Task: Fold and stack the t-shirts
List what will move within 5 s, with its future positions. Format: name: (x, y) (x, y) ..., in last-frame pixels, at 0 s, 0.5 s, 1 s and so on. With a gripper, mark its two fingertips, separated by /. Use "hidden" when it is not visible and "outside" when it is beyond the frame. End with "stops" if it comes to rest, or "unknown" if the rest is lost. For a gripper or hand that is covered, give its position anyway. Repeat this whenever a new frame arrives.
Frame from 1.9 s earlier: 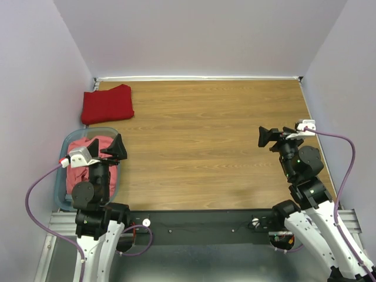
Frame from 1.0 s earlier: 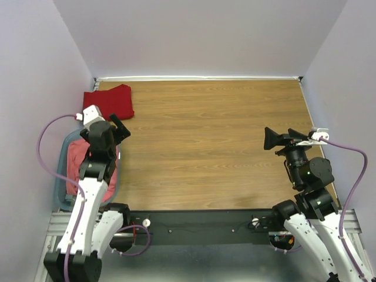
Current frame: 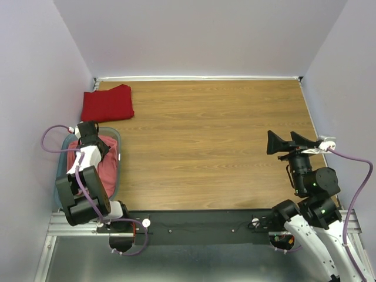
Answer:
pink t-shirt: (92, 167) (107, 140) (153, 126) (199, 137) (203, 143) (198, 143) stops
robot's left gripper: (104, 152)/(104, 152) (93, 120)/(93, 120) (153, 80)/(153, 80) (205, 115)/(205, 115) (182, 125)/(182, 125) (172, 126)/(186, 130) (163, 123)/(178, 127) (183, 118)/(192, 121) (194, 122)/(196, 122) (193, 121)/(197, 123) (188, 113)/(195, 116)
robot's right gripper: (270, 130)/(291, 130) (268, 129)/(289, 130) (266, 129)/(287, 130) (255, 126)/(277, 126) (233, 136)/(252, 134) (230, 140)/(247, 138) (227, 142)/(244, 141) (239, 141)/(256, 143) (235, 140)/(251, 143) (232, 142)/(248, 145) (231, 142)/(246, 145)

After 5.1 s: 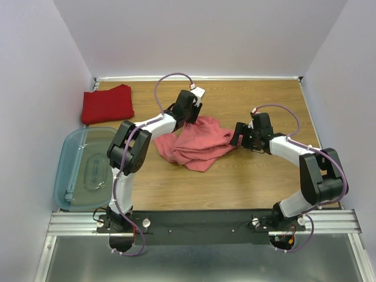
pink t-shirt: (198, 143) (198, 143) (200, 128) (206, 110) (201, 118) (205, 122) (210, 122) stops
robot's left gripper: (189, 113)/(195, 116) (192, 120)/(192, 120) (161, 78)/(161, 78) (143, 71)/(143, 71) (113, 58)/(113, 58) (161, 61)/(162, 61) (154, 83)/(164, 83) (172, 152)/(181, 154) (182, 166)/(190, 169) (185, 171)/(192, 173) (183, 175)/(183, 175)
robot's right gripper: (231, 142)/(246, 145) (234, 143)/(243, 144) (256, 124)/(256, 124) (279, 92)/(279, 92) (294, 86)/(294, 86) (263, 102)/(271, 103) (248, 108)/(262, 110) (246, 127)/(259, 130) (246, 130)/(259, 133) stops

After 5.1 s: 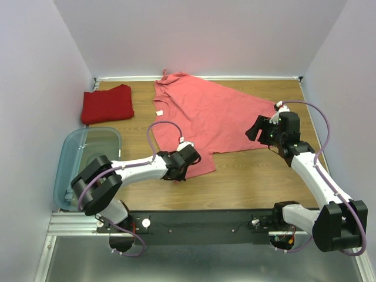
robot's left gripper: (179, 177)/(179, 177) (162, 175)/(169, 176) (158, 153)/(162, 152) (155, 139)/(157, 139) (144, 131)/(152, 129) (147, 157)/(156, 156) (150, 158)/(155, 157) (152, 159)/(152, 159) (152, 154)/(152, 154) (154, 151)/(154, 151) (154, 150)/(154, 150)
robot's right gripper: (247, 132)/(260, 135) (246, 133)/(259, 136) (242, 140)/(254, 143) (242, 142)/(254, 145) (242, 142)/(254, 145) (241, 142)/(254, 145) (241, 143)/(254, 146) (242, 143)/(254, 146) (261, 146)/(274, 152) (272, 152)/(284, 160) (272, 154)/(280, 160)

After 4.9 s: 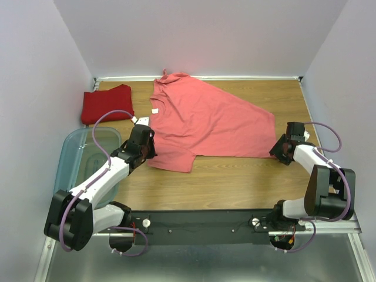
pink t-shirt: (202, 123) (202, 123) (203, 114) (205, 82) (175, 111) (194, 156) (207, 171) (205, 166) (204, 161) stops
robot's left gripper: (154, 150)/(154, 150) (154, 149)/(154, 149) (150, 131)/(150, 131) (124, 55)/(124, 55) outside (117, 67)/(117, 67) (155, 100)/(155, 100) (157, 91)/(157, 91) (157, 92)/(157, 92) (151, 98)/(151, 98) (147, 109)/(147, 109)
robot's right gripper: (272, 154)/(280, 160) (275, 157)/(276, 157) (277, 138)/(277, 138) (305, 67)/(305, 67) (374, 56)/(374, 56) (304, 69)/(304, 69) (266, 113)/(266, 113) (264, 106)/(264, 106) (265, 102)/(265, 102) (270, 108)/(270, 108) (272, 115)/(272, 115)

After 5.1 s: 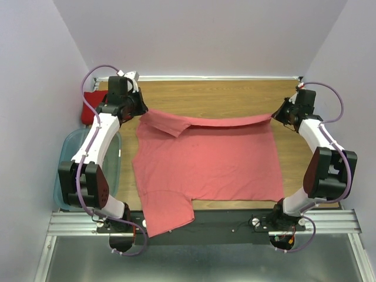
robot's left gripper: (147, 109)/(147, 109) (149, 136)/(149, 136) (150, 142)/(150, 142) (152, 136)/(152, 136) (159, 110)/(159, 110) (164, 111)/(164, 111) stops
robot's right gripper: (273, 116)/(273, 116) (270, 132)/(270, 132) (270, 137)/(270, 137) (266, 128)/(274, 132) (211, 127)/(219, 125) (172, 139)/(178, 133) (170, 139)/(174, 135) (174, 136)/(178, 132) (178, 134)/(180, 132) stops

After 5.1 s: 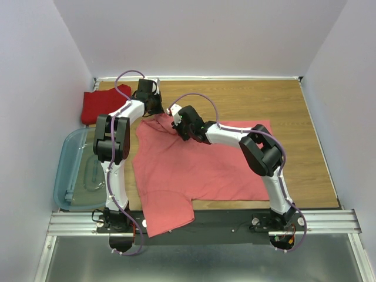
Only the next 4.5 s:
robot's left gripper: (164, 111)/(164, 111) (163, 112)/(163, 112) (158, 112)/(158, 112) (153, 126)/(153, 126) (150, 145)/(150, 145) (147, 146)/(147, 146) (147, 152)/(147, 152) (145, 151)/(150, 150) (145, 158)/(158, 154) (156, 157)/(157, 157)
robot's right gripper: (178, 135)/(179, 133) (178, 134)/(178, 134) (180, 140)/(180, 140) (181, 147)/(181, 147) (182, 155)/(182, 155) (183, 155)/(183, 155) (189, 155)/(189, 155) (189, 161)/(189, 161) stops

